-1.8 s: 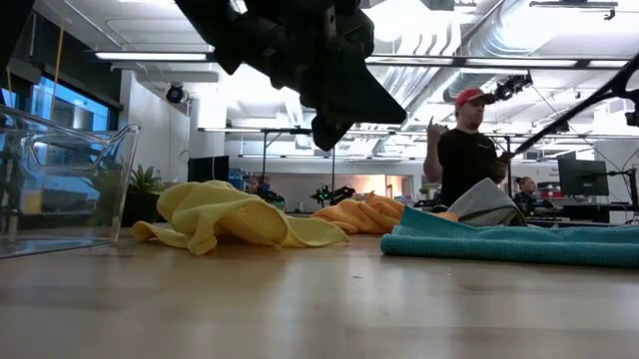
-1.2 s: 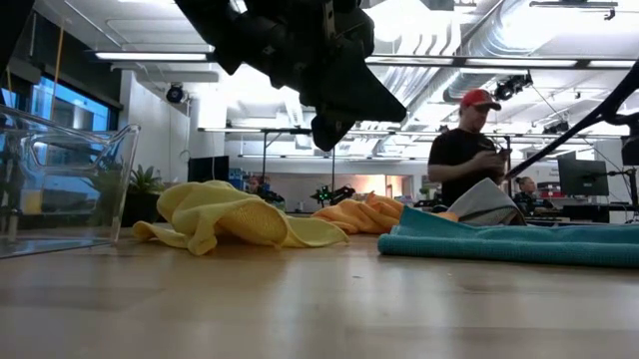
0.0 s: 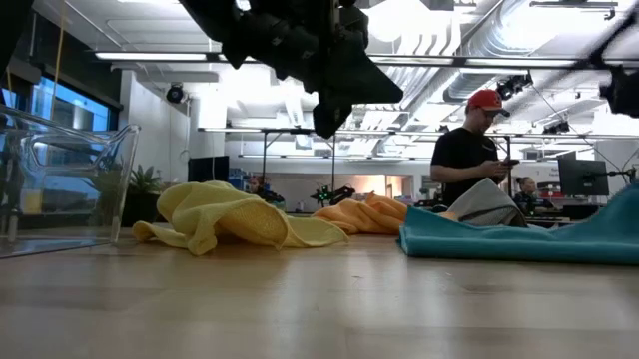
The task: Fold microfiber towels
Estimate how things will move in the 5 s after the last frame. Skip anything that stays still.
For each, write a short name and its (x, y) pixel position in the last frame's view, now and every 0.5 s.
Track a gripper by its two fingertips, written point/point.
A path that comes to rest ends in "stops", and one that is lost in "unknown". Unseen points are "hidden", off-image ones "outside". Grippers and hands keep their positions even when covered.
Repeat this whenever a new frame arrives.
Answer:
teal microfiber towel: (547, 235) (552, 220) (545, 209) (537, 209) (534, 214) (522, 222) (510, 229) (505, 232) (505, 232) (504, 234) (499, 230)
robot's left gripper: (401, 97)/(401, 97) (379, 152)/(379, 152) (373, 237)/(373, 237) (382, 250)/(382, 250) (382, 250)/(382, 250) (381, 250)/(381, 250) (384, 249)/(384, 249) stops
robot's right gripper: outside (602, 166)/(602, 166) (540, 150)/(540, 150) (515, 156)/(515, 156) (522, 167)/(522, 167) (472, 149)/(493, 166) (480, 116)/(506, 145) (547, 153)/(572, 171) (565, 218)/(566, 219) (496, 211)/(497, 211) (493, 187)/(494, 187)

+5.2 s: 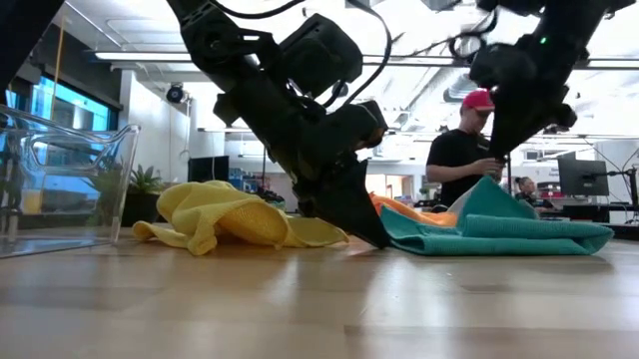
teal microfiber towel: (496, 227) (493, 227) (493, 227) (492, 230) (485, 235) (474, 235) stops
robot's left gripper: (385, 246)/(385, 246) (364, 188)/(364, 188) (426, 185)/(426, 185) (515, 189)/(515, 189) (504, 246)/(504, 246) (503, 251)/(503, 251) (510, 257)/(510, 257) (480, 195)/(480, 195) (435, 149)/(437, 147) (440, 174)/(461, 155) (423, 228)/(449, 213)
robot's right gripper: (492, 157)/(495, 159) (534, 143)/(548, 155) (561, 214)/(575, 224) (550, 223)/(553, 225) (531, 230)/(531, 230) (504, 230)/(505, 227) (490, 214)/(493, 212) (495, 165)/(498, 169) (501, 125)/(503, 136) (497, 132)/(500, 141) (493, 132)/(496, 141)

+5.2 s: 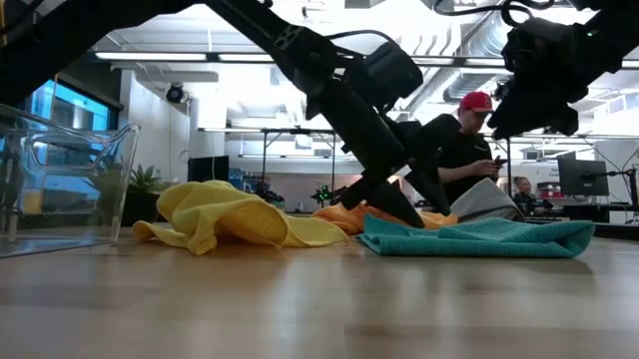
teal microfiber towel: (477, 238) (477, 238) (477, 238) (477, 238) (441, 234) (441, 231) (435, 231) (437, 231) (439, 231) (439, 226) (439, 222)
robot's left gripper: (424, 226)/(448, 215) (403, 183)/(416, 175) (373, 125)/(374, 124) (372, 122)/(372, 122) (365, 152)/(365, 151) (390, 221)/(403, 209) (430, 244)/(454, 230) (438, 237)/(439, 237) (431, 205)/(432, 205) (433, 204)/(433, 203) (422, 153)/(423, 153)
robot's right gripper: (488, 129)/(493, 138) (498, 160)/(499, 164) (522, 215)/(522, 215) (549, 249)/(549, 249) (484, 229)/(484, 229) (478, 206)/(478, 206) (473, 202)/(473, 202) (470, 201)/(470, 201) (472, 201)/(472, 201) (493, 163)/(493, 163) (499, 162)/(499, 162)

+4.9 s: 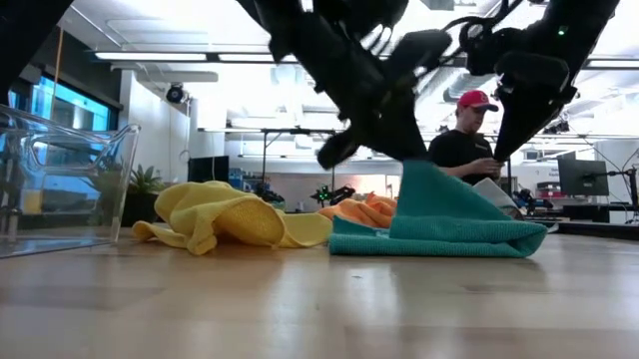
teal microfiber towel: (439, 220) (439, 226) (439, 229) (438, 232) (437, 234) (437, 234) (437, 234) (437, 235) (435, 237) stops
robot's left gripper: (427, 167)/(427, 167) (409, 193)/(409, 193) (394, 211)/(394, 211) (380, 216)/(392, 212) (364, 190)/(385, 183) (383, 172)/(397, 162) (426, 111)/(432, 102) (509, 180)/(509, 180) (489, 243)/(489, 243) (492, 253)/(492, 253) (486, 228)/(486, 228)
robot's right gripper: (498, 161)/(498, 161) (499, 162)/(499, 162) (500, 162)/(500, 162) (500, 162)/(500, 162) (499, 162)/(499, 162) (475, 159)/(475, 159) (495, 189)/(495, 189) (500, 213)/(500, 213) (477, 234)/(477, 234) (434, 218)/(434, 218) (461, 193)/(461, 193)

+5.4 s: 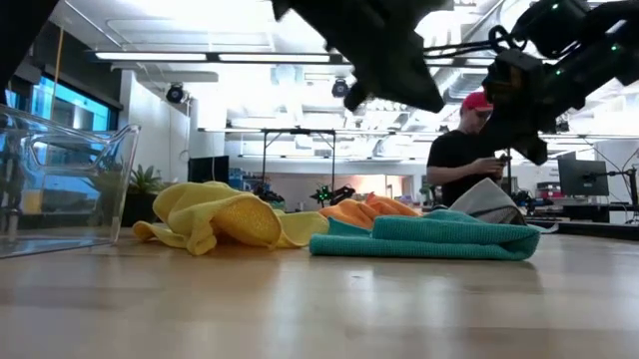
robot's left gripper: (440, 113)/(440, 113) (369, 198)/(376, 195) (390, 217)/(385, 224) (387, 221)/(383, 231) (379, 216)/(381, 220) (360, 225)/(373, 214) (378, 214)/(395, 198) (391, 226)/(406, 215) (390, 230)/(403, 221) (390, 238)/(403, 232) (396, 222)/(397, 222)

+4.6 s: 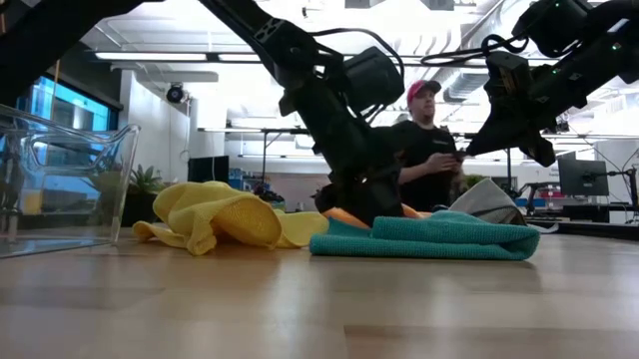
teal microfiber towel: (429, 238) (427, 237) (422, 235) (412, 236) (411, 236) (411, 236) (411, 236) (419, 236) (460, 236) (486, 235) (503, 235)
robot's left gripper: (392, 237)/(402, 232) (393, 217)/(393, 217) (363, 226)/(363, 226) (351, 235)/(351, 235) (337, 232)/(348, 231) (336, 161)/(352, 152) (316, 32)/(317, 30) outside outside outside (347, 53)/(347, 53)
robot's right gripper: (468, 155)/(468, 155) (468, 155)/(468, 155) (469, 160)/(469, 160) (469, 161)/(469, 161) (469, 161)/(469, 161) (454, 127)/(454, 127) (461, 185)/(461, 185) (397, 221)/(397, 221) (431, 246)/(431, 246) (491, 215)/(491, 215) (501, 155)/(501, 155)

